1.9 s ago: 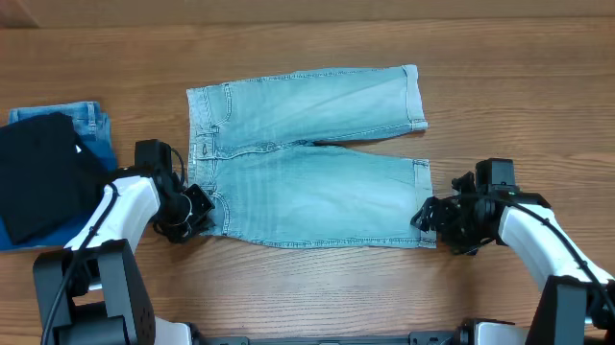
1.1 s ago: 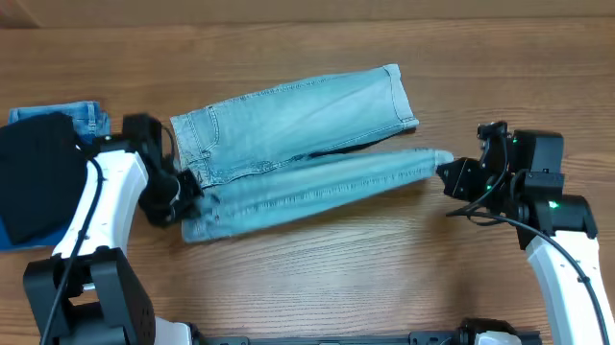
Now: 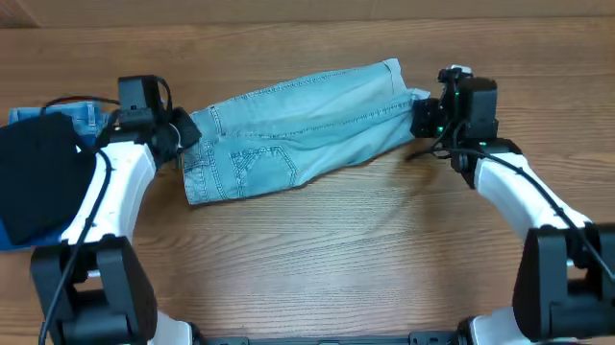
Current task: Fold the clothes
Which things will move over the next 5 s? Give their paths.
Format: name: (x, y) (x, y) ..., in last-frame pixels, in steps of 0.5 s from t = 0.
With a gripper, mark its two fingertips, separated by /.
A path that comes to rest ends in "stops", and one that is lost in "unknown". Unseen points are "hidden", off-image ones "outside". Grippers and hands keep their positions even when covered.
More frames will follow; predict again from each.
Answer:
light blue denim shorts: (294, 134) (296, 134) (296, 134) (296, 134) (296, 134) (296, 133) (296, 123) (290, 119) (290, 119) (290, 119) (333, 134)
robot's left gripper: (180, 137)/(191, 130) (186, 169)/(204, 160) (174, 166)/(199, 157) (187, 165)/(210, 157) (188, 164)/(209, 156) (204, 164)/(204, 164) (189, 125)/(190, 125) (170, 132)/(188, 122) (216, 142)/(233, 135) (225, 157)/(247, 154) (227, 159)/(247, 156)
robot's right gripper: (417, 107)/(417, 107) (413, 126)/(414, 126) (413, 129)/(414, 129) (413, 133)/(414, 133) (413, 134)/(414, 134) (415, 132)/(415, 132) (422, 85)/(422, 85) (386, 111)/(424, 112) (378, 119)/(414, 121) (379, 113)/(414, 119) (418, 134)/(420, 135)

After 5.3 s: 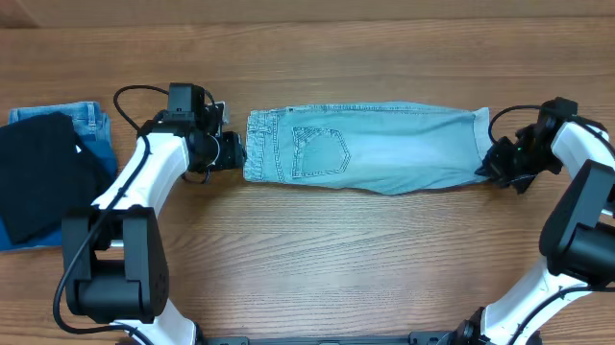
light blue denim shorts: (367, 147) (372, 150) (377, 153) (379, 154) (379, 154) (383, 153) (413, 149) (412, 153) (412, 153) (407, 149) (375, 148)
robot's left gripper: (225, 160)/(246, 156) (224, 139)/(247, 136) (225, 149)/(248, 146) (225, 151)/(248, 147) (224, 152)/(248, 149) (224, 155)/(248, 152) (224, 156)/(248, 153) (224, 161)/(247, 157) stops
robot's right gripper: (478, 176)/(480, 178) (491, 121)/(527, 142) (448, 122)/(464, 128) (476, 96)/(518, 110) (477, 163)/(512, 182) (483, 168)/(484, 168) (535, 137)/(535, 137) (547, 159)/(572, 182) (515, 161)/(529, 186) (512, 155)/(521, 177) (483, 168)/(488, 181)

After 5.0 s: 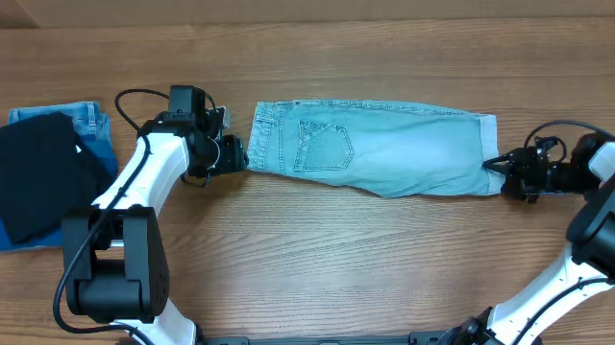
light blue denim shorts: (375, 148) (371, 148) (385, 149) (383, 149) (363, 148) (363, 150) (364, 155) (355, 154) (333, 145) (249, 126) (96, 119)
robot's left gripper: (224, 165)/(247, 161) (224, 165)/(248, 161) (224, 166)/(248, 161) (222, 166)/(250, 161) (222, 167)/(250, 162) (221, 168)/(250, 163) (221, 170)/(250, 164) (288, 145)/(318, 148) (337, 153)/(341, 153) (215, 109)/(216, 108) (52, 92)/(54, 90)
robot's right gripper: (483, 168)/(488, 181) (479, 179)/(479, 179) (558, 143)/(558, 144) (358, 125)/(358, 125) (319, 166)/(331, 160) (396, 122)/(409, 121) (392, 186)/(392, 186) (391, 143)/(396, 143) (392, 144)/(396, 144) (424, 133)/(424, 133) (424, 133)/(424, 133)

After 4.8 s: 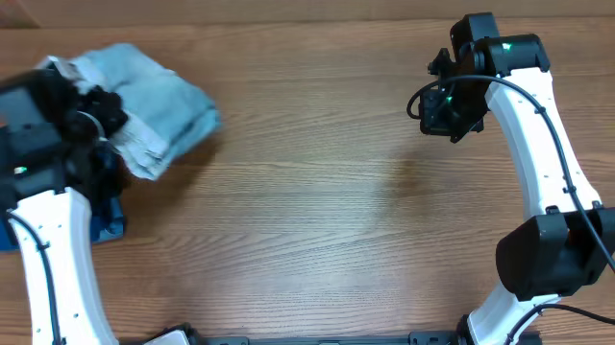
light blue denim shorts: (142, 107) (27, 137) (31, 145) (36, 153) (40, 161) (40, 161) (40, 164) (40, 164) (40, 164) (34, 166) (34, 166)
robot's left gripper: (119, 101)/(121, 100) outside outside outside outside outside outside outside outside outside outside

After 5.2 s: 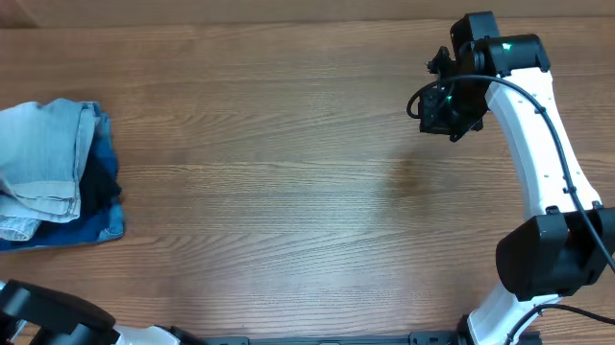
robot's left gripper: outside (10, 168)/(5, 133) (9, 229)/(12, 191) outside (158, 97)/(213, 91) (174, 126)/(230, 124) (165, 204)/(221, 202) (175, 205)/(228, 202) (186, 213)/(236, 212) (189, 218)/(237, 216) (189, 218)/(237, 216)
robot's right gripper: (421, 131)/(425, 131) (421, 131)/(425, 132) (421, 134)/(425, 135) (415, 126)/(427, 126) (394, 76)/(439, 76) (424, 91)/(477, 96) (442, 175)/(496, 178) (436, 182)/(487, 186) (454, 229)/(508, 226) (449, 188)/(501, 188) (446, 194)/(497, 193)

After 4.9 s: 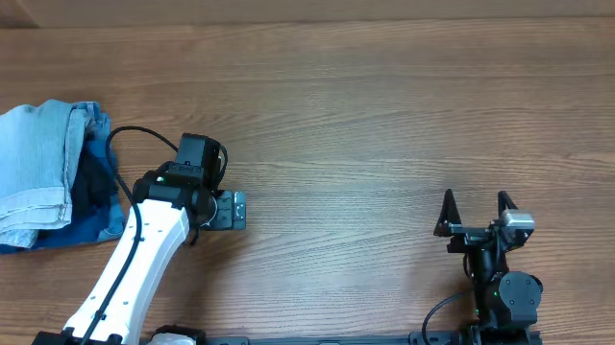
robot's left gripper: (189, 218)/(237, 216) (189, 218)/(237, 216) (189, 218)/(237, 217) (166, 173)/(218, 166) (155, 195)/(205, 187) (145, 198)/(197, 191) (156, 206)/(205, 200) stops

